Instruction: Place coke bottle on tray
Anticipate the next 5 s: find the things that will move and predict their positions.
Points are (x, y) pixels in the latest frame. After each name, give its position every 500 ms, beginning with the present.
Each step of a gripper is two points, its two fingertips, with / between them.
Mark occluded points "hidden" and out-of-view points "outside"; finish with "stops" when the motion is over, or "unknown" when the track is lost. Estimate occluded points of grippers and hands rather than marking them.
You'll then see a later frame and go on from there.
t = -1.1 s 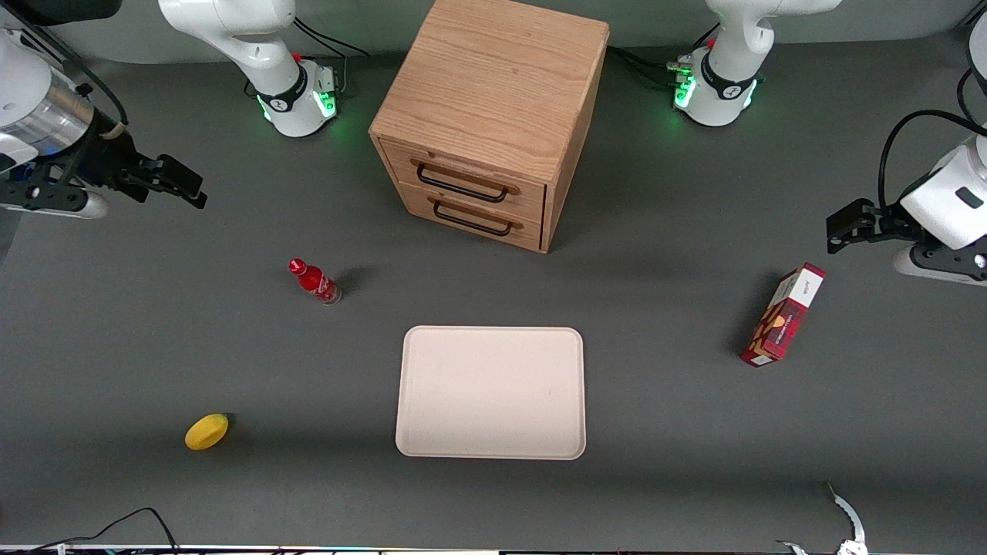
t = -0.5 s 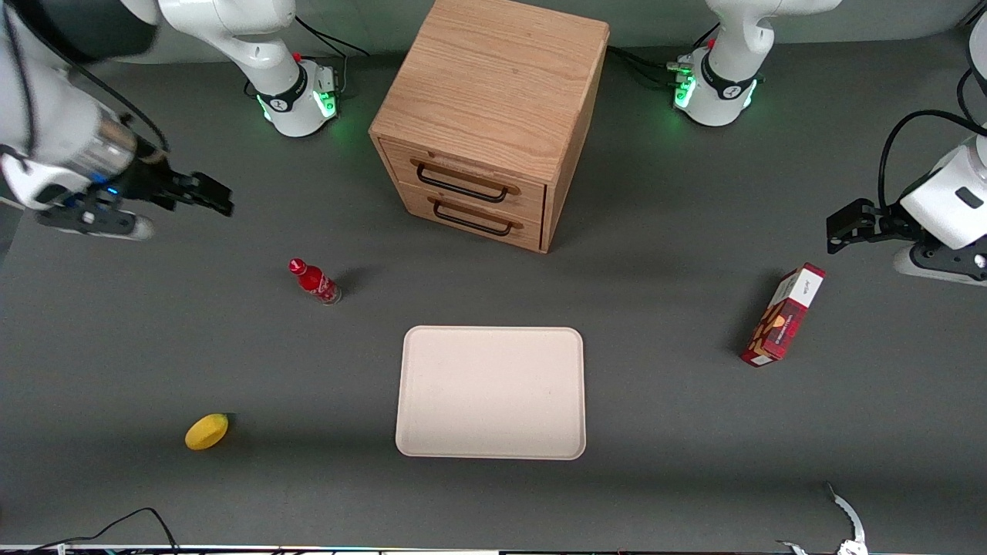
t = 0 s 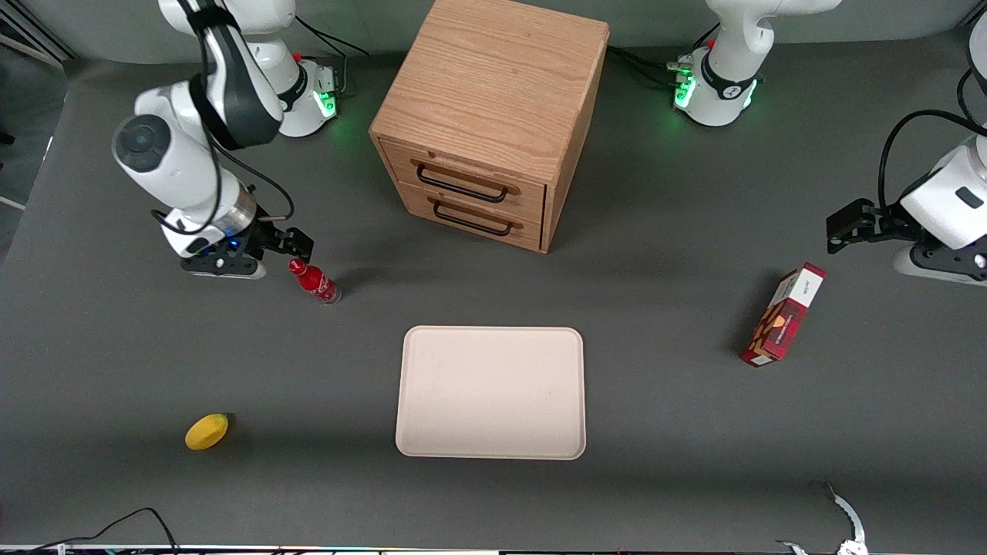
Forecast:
red coke bottle: (315, 281) (315, 281) (313, 281) (314, 287) (333, 308) (352, 330) (398, 385) (415, 406) stops
gripper: (262, 255)/(306, 258) (279, 270)/(316, 272) (293, 273)/(307, 274) (267, 260)/(283, 261) (218, 241)/(237, 242) (316, 323)/(332, 327) (384, 386)/(398, 393) (394, 395)/(413, 405) (346, 341)/(396, 361) (194, 216)/(259, 222) (127, 223)/(179, 226)

